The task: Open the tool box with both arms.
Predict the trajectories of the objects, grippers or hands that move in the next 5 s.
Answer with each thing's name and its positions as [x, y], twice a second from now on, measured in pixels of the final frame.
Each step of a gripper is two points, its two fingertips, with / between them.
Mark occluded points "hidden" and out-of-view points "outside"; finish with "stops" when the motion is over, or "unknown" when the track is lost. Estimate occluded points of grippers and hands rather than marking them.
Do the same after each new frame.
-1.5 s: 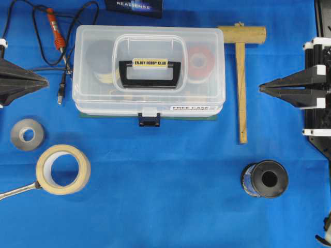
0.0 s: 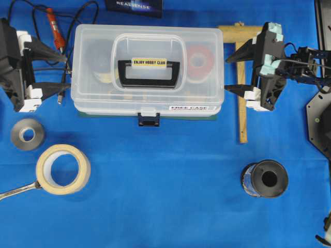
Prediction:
translucent tool box lid: [148, 68] [148, 68] [149, 65] [150, 62] [149, 48] [148, 33] [149, 17] [152, 17] stops
robot's left gripper: [66, 57]/[73, 87] [71, 56]/[78, 86] [70, 52]/[77, 82] [71, 49]/[78, 80] [60, 29]/[71, 61] [53, 3]/[68, 34] outside/[68, 6] outside outside outside outside/[45, 0]
robot's right gripper: [221, 90]/[229, 58] [221, 89]/[229, 58] [223, 85]/[230, 52] [226, 80]/[234, 46] [225, 66]/[235, 32] [226, 38]/[241, 5] [229, 9]/outside outside outside outside [255, 1]/outside

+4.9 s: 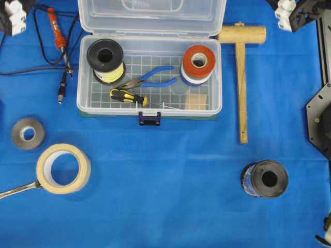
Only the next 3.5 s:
robot's left gripper: outside [51, 28]/[61, 62] [61, 72]/[61, 108] [49, 79]/[48, 113] [43, 82]/[42, 115] stops
robot's right gripper: outside [232, 58]/[244, 25] [227, 112]/[229, 75] [253, 116]/[254, 80] [258, 119]/[259, 86] stops

